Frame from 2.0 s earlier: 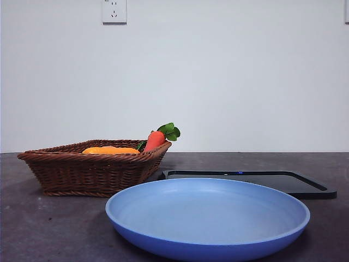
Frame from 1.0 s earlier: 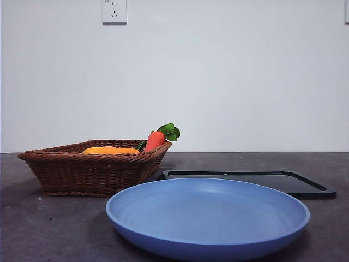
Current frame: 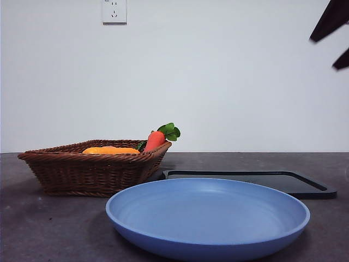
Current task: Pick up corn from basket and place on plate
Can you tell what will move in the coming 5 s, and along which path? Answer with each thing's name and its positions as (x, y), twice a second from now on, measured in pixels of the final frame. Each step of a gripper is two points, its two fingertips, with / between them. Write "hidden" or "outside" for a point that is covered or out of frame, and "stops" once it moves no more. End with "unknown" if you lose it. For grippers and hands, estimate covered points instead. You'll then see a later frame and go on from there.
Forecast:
blue plate: (208, 218) (208, 218) (208, 218) (212, 220) (240, 133) (257, 114) (260, 109) (260, 109) (259, 108) (258, 107) (239, 141)
orange-yellow corn cob: (111, 154) (111, 154) (111, 154) (111, 154) (111, 154) (111, 154) (111, 154) (112, 154) (113, 143) (116, 114) (168, 64)
left gripper: outside outside outside outside (44, 71)/(75, 56) (90, 126)/(116, 123) (100, 154)/(125, 155) (102, 155)/(124, 157) (101, 144)/(121, 147) (101, 112)/(126, 116) (152, 70)/(178, 59)
right gripper: (312, 41)/(334, 68) (271, 151)/(297, 170) (265, 194)/(284, 197) (275, 208)/(281, 207) (299, 122)/(305, 123) (316, 107)/(322, 110) (320, 104)/(326, 107) (320, 104)/(325, 107) (319, 104)/(324, 106) (317, 105)/(322, 107) (296, 144)/(300, 147)

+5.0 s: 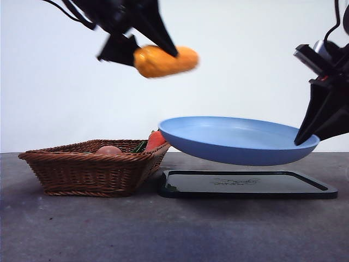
blue plate: (239, 141) (236, 148) (236, 157) (240, 155) (235, 166) (234, 172) stops
orange-yellow corn cob: (166, 61) (212, 130) (223, 144) (247, 149) (240, 161) (240, 168) stops
left gripper: (150, 67)/(176, 56) (195, 134)/(223, 127) (199, 126)/(223, 113) (201, 69)/(221, 44) (200, 51)/(220, 24) (196, 52)/(216, 26) (190, 53)/(207, 31) (193, 45)/(197, 41) (205, 37)/(208, 33) outside outside
right gripper: (296, 144)/(300, 147) (294, 149)/(298, 152) (294, 159)/(298, 162) (292, 157)/(296, 160) (280, 164)/(288, 171) (281, 146)/(297, 161) (306, 69)/(323, 79) (319, 54)/(324, 57) (312, 60)/(318, 64) (300, 56)/(306, 60) (292, 50)/(298, 54)

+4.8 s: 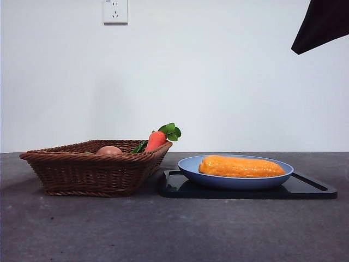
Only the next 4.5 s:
right gripper: (292, 50)/(298, 54) (292, 50)/(298, 54) (292, 50)/(298, 54) (292, 49)/(298, 54) (295, 42)/(301, 46) outside outside outside outside outside

